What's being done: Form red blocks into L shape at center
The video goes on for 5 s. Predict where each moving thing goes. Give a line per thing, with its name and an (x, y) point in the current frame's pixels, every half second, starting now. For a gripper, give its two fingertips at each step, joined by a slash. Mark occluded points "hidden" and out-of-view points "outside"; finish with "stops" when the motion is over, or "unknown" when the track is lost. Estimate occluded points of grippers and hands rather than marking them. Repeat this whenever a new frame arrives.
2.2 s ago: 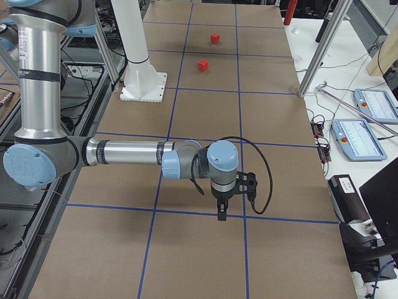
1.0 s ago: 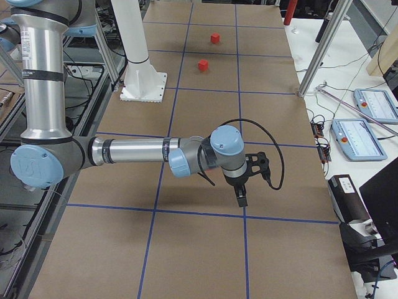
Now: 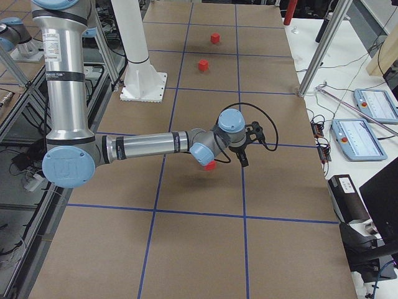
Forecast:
red cube: (210, 164) (210, 164) (210, 164) (213, 155) (219, 138) (225, 120) (221, 88) (215, 86) (211, 85) stops
robot's right gripper: (236, 145)/(243, 163) (222, 149)/(228, 164) (213, 152)/(217, 167) (209, 154)/(213, 168) (210, 152)/(213, 160) (225, 117)/(226, 124) (222, 85)/(222, 91) (215, 80)/(214, 85) (212, 82)/(211, 87) (212, 83)/(211, 88) (215, 77)/(214, 86)

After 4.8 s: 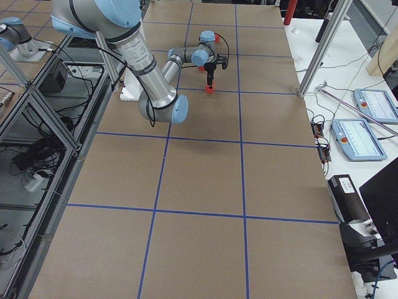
red cube: (215, 39) (215, 39) (215, 39) (215, 39) (215, 39) (215, 39) (215, 39) (215, 39) (221, 39) (228, 40) (231, 47)
robot's left gripper: outside outside (237, 8)/(233, 12) (227, 21)/(222, 25) (221, 29)/(215, 33) (217, 35)/(211, 38) (218, 35)/(212, 39) (217, 36)/(211, 40) (217, 38)/(213, 41) (226, 39)/(222, 42) (235, 43)/(232, 47)
robot's right gripper: (212, 80)/(211, 88) (229, 75)/(227, 85) (252, 92)/(254, 105) (258, 121)/(263, 136) (256, 130)/(262, 146) (256, 131)/(262, 147) (256, 131)/(262, 146) (256, 131)/(262, 147) (256, 131)/(261, 147) (253, 137)/(258, 153) (249, 142)/(254, 158)

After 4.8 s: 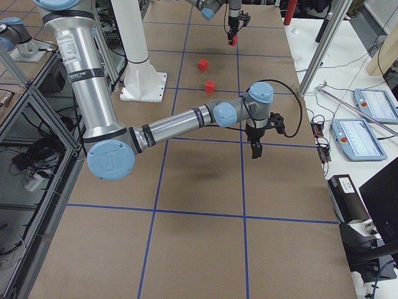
red cube: (233, 40) (230, 56) (226, 70) (223, 78) (220, 84) (218, 88) stops
robot's left gripper: (233, 41)/(230, 44) (232, 53)/(230, 58) (226, 70)/(224, 75) (224, 78)/(222, 83) (221, 84)/(219, 89) (218, 85)/(217, 91) stops

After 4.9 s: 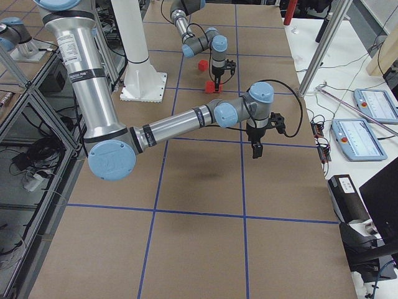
robot's left gripper: (217, 85)/(216, 91) (216, 86)/(215, 91) (216, 86)/(215, 91) (216, 86)/(215, 91) (216, 86)/(215, 91) (216, 85)/(215, 91) (216, 84)/(215, 92) (219, 76)/(218, 85) (218, 58)/(214, 66) (212, 49)/(205, 56) (211, 50)/(204, 56)

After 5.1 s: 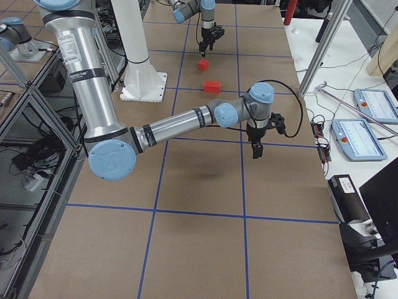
red cube: (203, 65) (203, 65) (203, 65) (203, 65) (203, 65) (203, 65) (203, 65) (203, 65) (202, 65) (201, 64) (211, 57)
robot's left gripper: (210, 51)/(203, 57) (205, 53)/(198, 58) (210, 55)/(202, 60) (211, 56)/(203, 62) (209, 58)/(202, 64) (206, 60)/(199, 66) (206, 60)/(199, 66) (205, 61)/(199, 66) (202, 62)/(197, 66) (200, 62)/(196, 64) (212, 55)/(207, 57)

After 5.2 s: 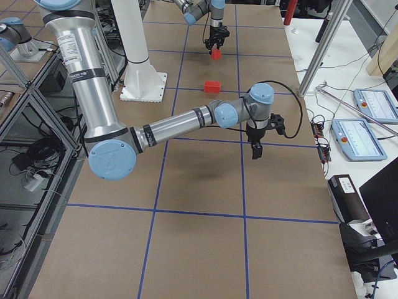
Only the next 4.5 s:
red cube: (216, 54) (219, 54) (221, 55) (221, 63) (220, 70) (219, 75) (218, 77) stops
robot's left gripper: (217, 53)/(210, 54) (220, 51)/(213, 53) (225, 53)/(217, 53) (225, 61)/(217, 61) (222, 72)/(214, 71) (222, 75)/(215, 75) (221, 77)/(213, 76) stops

